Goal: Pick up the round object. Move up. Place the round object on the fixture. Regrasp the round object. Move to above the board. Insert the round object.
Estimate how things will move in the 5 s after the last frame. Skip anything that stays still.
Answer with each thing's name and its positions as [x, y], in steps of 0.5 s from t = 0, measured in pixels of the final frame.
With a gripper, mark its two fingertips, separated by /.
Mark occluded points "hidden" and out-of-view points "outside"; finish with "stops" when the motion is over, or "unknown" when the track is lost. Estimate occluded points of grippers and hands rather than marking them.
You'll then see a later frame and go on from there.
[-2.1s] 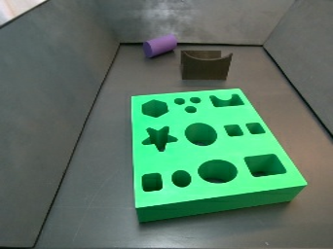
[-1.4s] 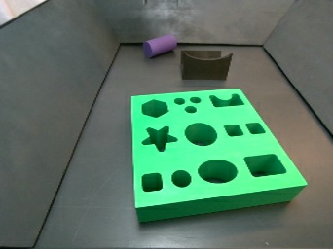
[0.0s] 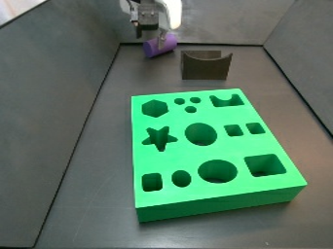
purple cylinder: [160, 46] [160, 46] [160, 46] [160, 46] [159, 42] [159, 32] [159, 15] [158, 3] hidden hidden hidden
gripper: [161, 48]/[142, 39] [161, 58]/[147, 47] [157, 57]/[151, 51] [157, 57]/[151, 52] [155, 55]/[148, 50] [156, 42]/[149, 37] [157, 28]/[149, 24] [156, 8]/[148, 4] outside outside outside

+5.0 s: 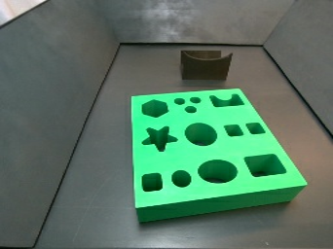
purple cylinder: hidden hidden [203, 2] [205, 4] [206, 14] [205, 36] [205, 49] stops
gripper: outside [199, 0]/[182, 1] [211, 6]/[195, 7] [220, 7]/[204, 7] [219, 15]/[203, 16] [216, 44]/[202, 44] [216, 55]/[202, 55] [225, 55]/[194, 55] [230, 34]/[197, 34] [236, 12]/[199, 11] [240, 2]/outside

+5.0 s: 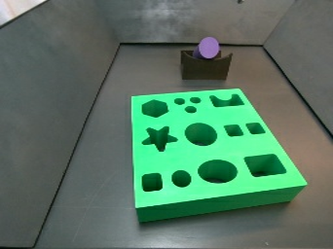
purple cylinder: [206, 51] [206, 51] [206, 51] [206, 51] [206, 51] [206, 51] [206, 51] [206, 51] [206, 51] [206, 51] [203, 33]
gripper: [240, 2]/outside [239, 3]/outside [236, 1]/outside outside outside outside [225, 20]/[191, 19] [221, 42]/[190, 43] [220, 55]/[190, 56] [214, 55]/[196, 56] [211, 39]/[197, 39]

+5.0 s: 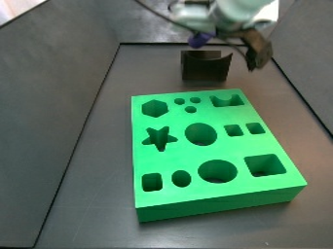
purple cylinder: [203, 33] [202, 11] [200, 0] hidden hidden hidden [169, 0] [181, 0] [204, 12] [227, 39] [228, 69]
gripper: [211, 39]/[197, 39] [210, 10]/[196, 10] outside outside outside outside outside outside outside [248, 29]/[217, 28] [248, 68]/[220, 67]

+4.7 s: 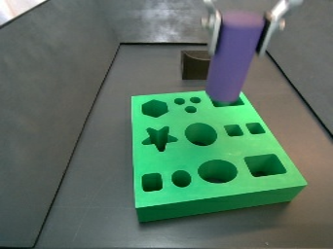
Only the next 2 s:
purple cylinder: [235, 56] [224, 77] [213, 92] [202, 105] [208, 116]
gripper: [250, 55]/[221, 54] [242, 74]/[214, 72] [229, 90]/[203, 88] [215, 106]/[190, 104] [224, 113]/[199, 112]

